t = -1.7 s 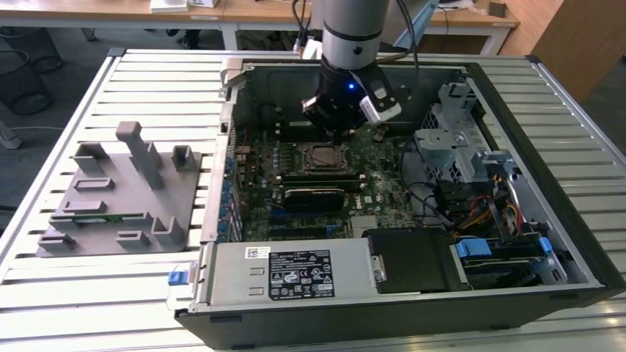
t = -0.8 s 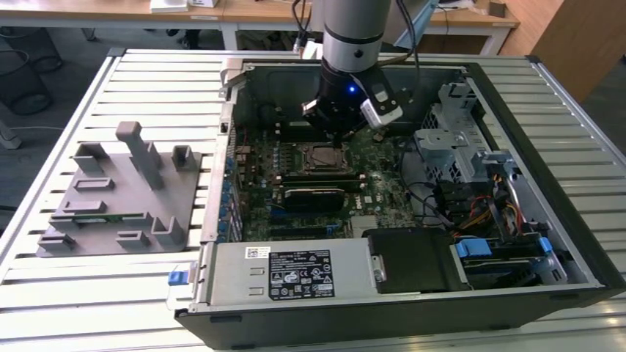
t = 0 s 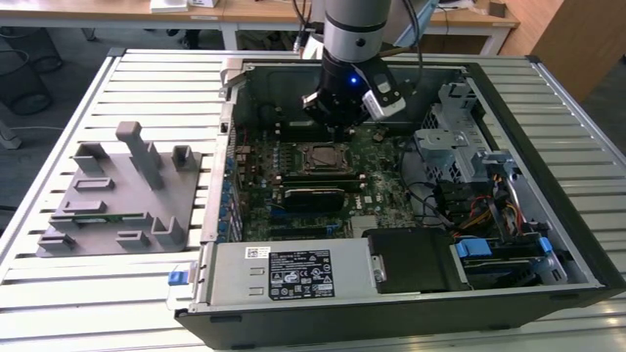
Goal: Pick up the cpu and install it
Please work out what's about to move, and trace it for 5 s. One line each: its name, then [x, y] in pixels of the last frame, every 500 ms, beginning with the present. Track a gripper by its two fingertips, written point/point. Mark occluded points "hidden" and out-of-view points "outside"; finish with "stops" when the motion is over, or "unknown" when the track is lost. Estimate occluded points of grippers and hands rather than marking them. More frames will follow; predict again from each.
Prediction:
gripper: [336, 149]/[336, 149] [336, 152]/[336, 152] [337, 159]/[337, 159] [333, 163]/[333, 163] [332, 167]/[332, 167] [327, 169]/[327, 169] [322, 172]/[321, 172] [320, 175]/[320, 175] [318, 178]/[317, 178] [315, 181]/[315, 181] [314, 181]/[314, 182]

